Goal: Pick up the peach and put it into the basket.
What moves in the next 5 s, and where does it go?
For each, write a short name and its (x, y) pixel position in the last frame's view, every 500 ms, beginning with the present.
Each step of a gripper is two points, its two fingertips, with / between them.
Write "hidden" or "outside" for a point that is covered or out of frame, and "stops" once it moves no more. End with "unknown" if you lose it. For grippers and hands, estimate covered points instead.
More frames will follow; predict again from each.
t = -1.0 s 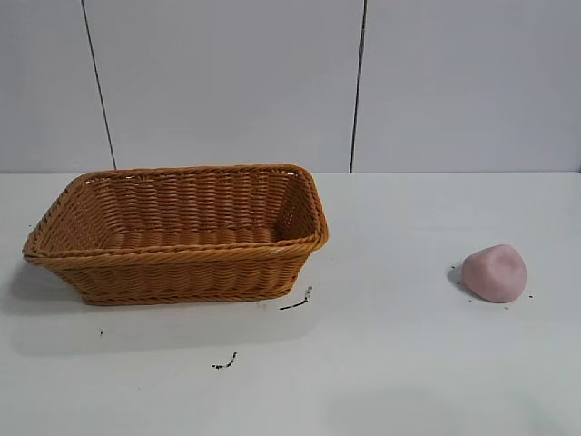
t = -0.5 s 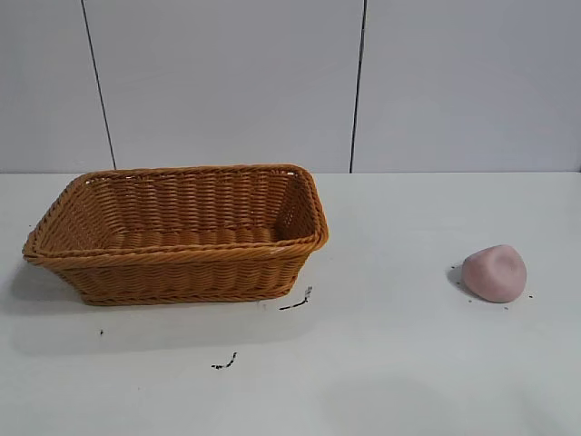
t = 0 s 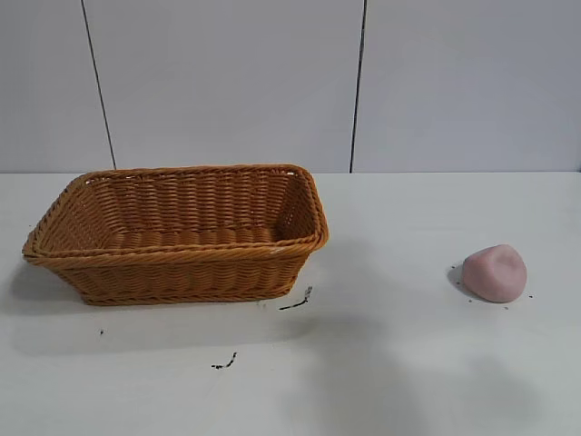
pink peach: (494, 273) (494, 273) (494, 273) (499, 260) (503, 113) (411, 53) (244, 113) (210, 220) (210, 235) stops
black robot gripper: outside (523, 183)/(579, 188) (469, 264)/(554, 271) (502, 264)/(521, 258) (505, 114)/(527, 106) (413, 54)/(434, 44) (249, 116)/(268, 104) (209, 222)/(232, 210) (182, 213)/(261, 198) (279, 125)/(355, 124) (380, 137)/(459, 139)

